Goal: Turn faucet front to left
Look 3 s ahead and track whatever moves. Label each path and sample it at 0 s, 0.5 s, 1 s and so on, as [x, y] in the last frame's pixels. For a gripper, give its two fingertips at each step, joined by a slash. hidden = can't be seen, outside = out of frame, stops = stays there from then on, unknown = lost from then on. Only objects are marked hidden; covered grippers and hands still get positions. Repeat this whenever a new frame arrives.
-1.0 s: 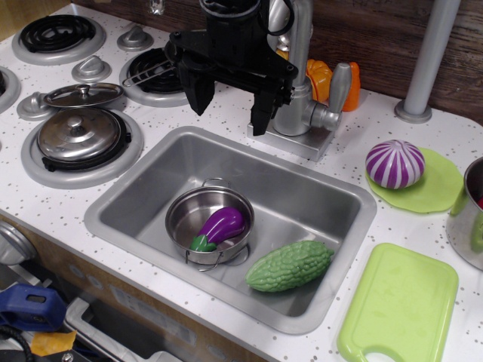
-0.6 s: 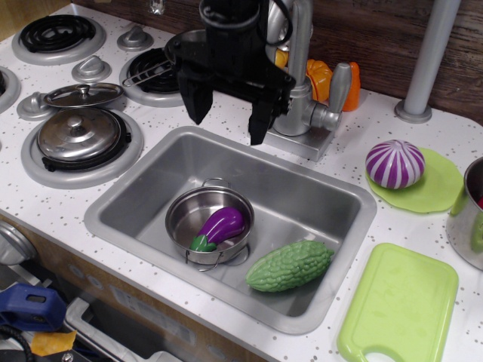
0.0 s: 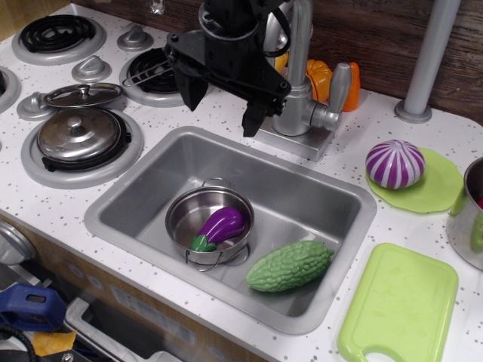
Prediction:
gray faucet spout: [285, 41] [281, 39] [276, 38] [263, 33] [260, 30] [260, 29] [263, 26]
black robot gripper: [192, 111]/[248, 137] [202, 88]/[256, 115] [212, 66]/[264, 93] [192, 52]/[229, 72] [160, 47]/[195, 63] [174, 45]/[207, 58] [181, 15]/[214, 32]

